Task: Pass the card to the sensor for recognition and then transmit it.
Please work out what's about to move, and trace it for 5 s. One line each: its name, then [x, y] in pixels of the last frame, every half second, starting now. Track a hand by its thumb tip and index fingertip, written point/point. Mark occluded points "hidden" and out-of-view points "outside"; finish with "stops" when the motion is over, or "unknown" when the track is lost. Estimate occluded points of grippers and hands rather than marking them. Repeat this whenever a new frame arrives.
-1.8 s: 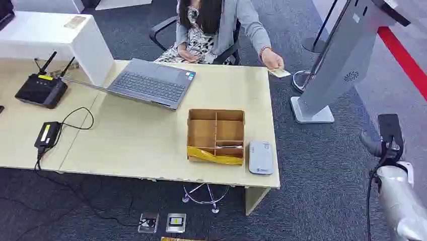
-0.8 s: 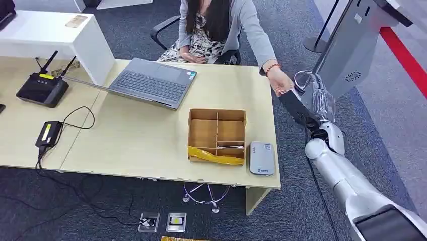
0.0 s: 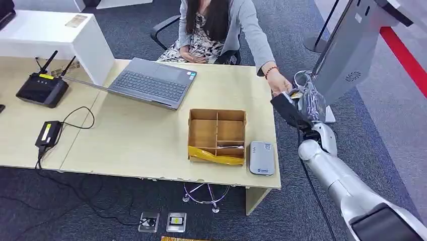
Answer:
yellow patterned card: [294, 95] [294, 100] [293, 117] [284, 128] [277, 137] [280, 143] [283, 149] [284, 150] [285, 126] [277, 99] [266, 96]
robot hand: [292, 95]/[295, 91] [292, 100]/[294, 95] [290, 117]/[292, 113] [282, 128]/[282, 124] [275, 137]/[275, 132] [277, 143]/[278, 138] [280, 149]/[281, 144] [281, 150]/[282, 144] [282, 126]/[283, 121] [274, 100]/[274, 94] [264, 97]/[264, 91]
human hand on the right: [290, 90]/[284, 95] [208, 27]/[210, 34] [195, 5]/[194, 5] [184, 39]/[182, 44] [179, 48]/[178, 55] [179, 48]/[178, 55] [179, 48]/[178, 55] [179, 48]/[178, 55] [185, 45]/[185, 51] [216, 58]/[219, 66] [245, 79]/[251, 90]

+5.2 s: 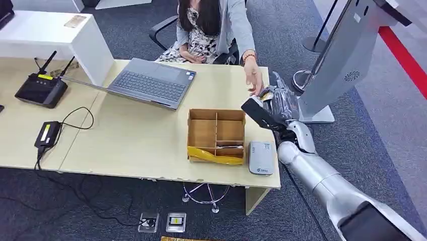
yellow patterned card: [266, 97] [241, 83] [226, 87] stops
robot hand: [263, 98]/[264, 92] [245, 103]/[257, 83] [253, 108]/[266, 91] [266, 118]/[278, 103] [260, 133]/[273, 109] [245, 152]/[256, 118] [240, 165]/[245, 130] [232, 175]/[233, 140] [227, 172]/[229, 136] [224, 170]/[227, 135] [222, 170]/[226, 135]
human hand on the right: [248, 83]/[254, 93] [240, 76]/[239, 81] [220, 60]/[222, 66] [183, 45]/[182, 51] [179, 48]/[178, 54] stops

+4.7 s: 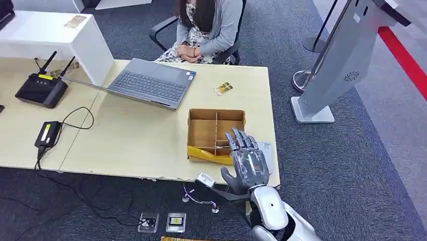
pale thin card: [230, 146] [230, 146] [230, 146] [230, 146] [230, 146] [230, 146] [230, 146] [228, 147] [227, 147] [227, 133] [227, 109]
robot hand: [223, 169]/[227, 134] [221, 170]/[226, 136] [222, 167]/[226, 133] [223, 162]/[227, 130] [224, 158]/[228, 127] [225, 158]/[230, 127] [226, 158]/[232, 127] [227, 154]/[232, 132] [228, 149]/[231, 138] [229, 133]/[231, 124] [229, 108]/[230, 99]

